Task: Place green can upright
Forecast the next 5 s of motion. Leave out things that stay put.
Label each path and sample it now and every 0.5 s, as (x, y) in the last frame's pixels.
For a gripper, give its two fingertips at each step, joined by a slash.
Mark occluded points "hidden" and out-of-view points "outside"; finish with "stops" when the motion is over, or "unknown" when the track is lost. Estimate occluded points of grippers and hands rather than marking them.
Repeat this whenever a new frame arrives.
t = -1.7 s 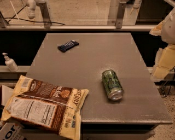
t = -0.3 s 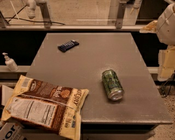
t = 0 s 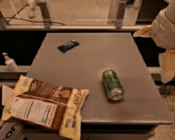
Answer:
robot gripper: (133, 36)/(164, 82) (128, 40)/(168, 84) (126, 42)/(169, 84) (119, 46)/(167, 79) (111, 53)/(162, 77) (104, 62)/(154, 79) (97, 71)/(146, 83) (92, 77)/(141, 86) (92, 77)/(141, 86) (89, 74)/(137, 80) (89, 74)/(134, 77)

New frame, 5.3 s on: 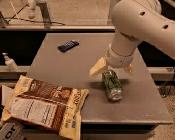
green soda can: (113, 85) (113, 85) (114, 85) (115, 84) (115, 80) (115, 77) (114, 74) (115, 73) (115, 69) (115, 63) (115, 56)
robot gripper: (90, 76)/(133, 75) (96, 77)/(132, 76) (101, 79)/(128, 77) (105, 79)/(124, 77) (106, 76)/(125, 75) (105, 71)/(124, 70) (103, 68)/(122, 67) (105, 66)/(123, 65) (106, 61)/(121, 60) (106, 53)/(118, 53) (106, 45)/(115, 45)

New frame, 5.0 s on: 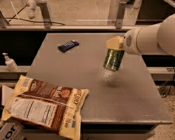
green soda can: (115, 56) (113, 57) (110, 59) (109, 57) (111, 49) (112, 50) (112, 50) (112, 51) (114, 52) (111, 51) (108, 51)
robot gripper: (106, 45)/(115, 45) (104, 45)/(113, 45) (103, 48)/(113, 46) (103, 46)/(115, 44) (106, 39)/(120, 36) (106, 42)/(121, 37) (106, 42)/(121, 37) (104, 44)/(119, 38) (107, 45)/(121, 38) (104, 45)/(116, 37) (101, 45)/(112, 35)

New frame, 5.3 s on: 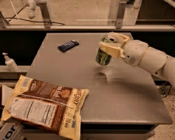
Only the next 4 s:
green soda can: (106, 50) (107, 54) (107, 58) (108, 60) (108, 61) (108, 61) (107, 61) stops
robot gripper: (100, 44)/(109, 34) (100, 49)/(109, 38) (100, 55)/(108, 42) (100, 57)/(108, 45) (101, 58)/(108, 46) (101, 58)/(108, 45) (99, 61)/(109, 46) (102, 67)/(117, 44) (106, 74)/(125, 42)

